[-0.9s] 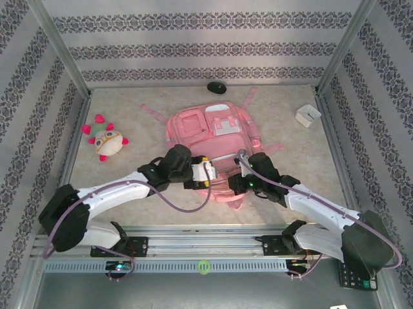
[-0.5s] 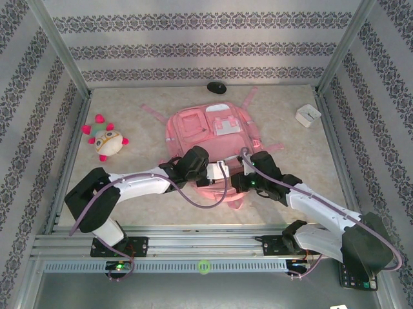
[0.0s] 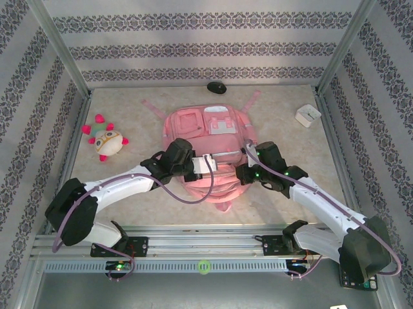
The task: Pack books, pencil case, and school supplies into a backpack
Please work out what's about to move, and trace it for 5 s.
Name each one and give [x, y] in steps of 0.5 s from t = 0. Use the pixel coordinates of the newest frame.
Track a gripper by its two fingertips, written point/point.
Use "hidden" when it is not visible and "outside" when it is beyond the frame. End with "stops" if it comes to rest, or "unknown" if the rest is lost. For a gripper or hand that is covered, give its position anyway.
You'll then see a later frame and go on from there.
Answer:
pink backpack: [210, 151] [208, 151] [205, 153] [203, 155] [201, 156] [200, 156] [197, 156] [198, 154] [200, 152] [212, 145] [216, 145]
robot's left gripper: [209, 164]/[209, 165] [206, 167]/[206, 168] [205, 169]/[206, 170] [199, 165]/[199, 166] [208, 159]/[210, 178] [219, 169]/[219, 170] [210, 169]/[210, 170] [173, 142]/[190, 152] [167, 164]/[177, 164] [189, 157]/[198, 157] [166, 130]/[189, 133]
robot's right gripper: [237, 171]/[238, 171] [233, 175]/[235, 174] [225, 176]/[230, 174] [236, 168]/[236, 168] [232, 172]/[232, 172] [233, 170]/[233, 170] [225, 162]/[225, 162] [231, 154]/[241, 154] [225, 168]/[230, 168] [240, 160]/[246, 162] [253, 145]/[267, 148]

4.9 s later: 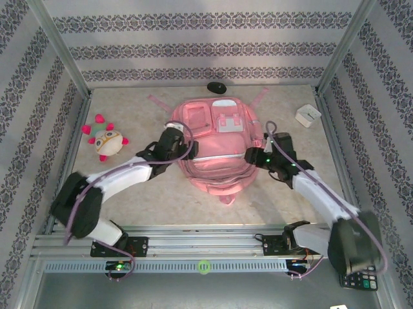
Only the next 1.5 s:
robot's left gripper: [176, 142]/[196, 144] [129, 147]/[154, 151] [128, 149]/[150, 152] [124, 141]/[145, 142]
robot's right gripper: [248, 154]/[257, 156] [268, 151]/[291, 152] [265, 151]/[287, 150] [267, 140]/[289, 139]

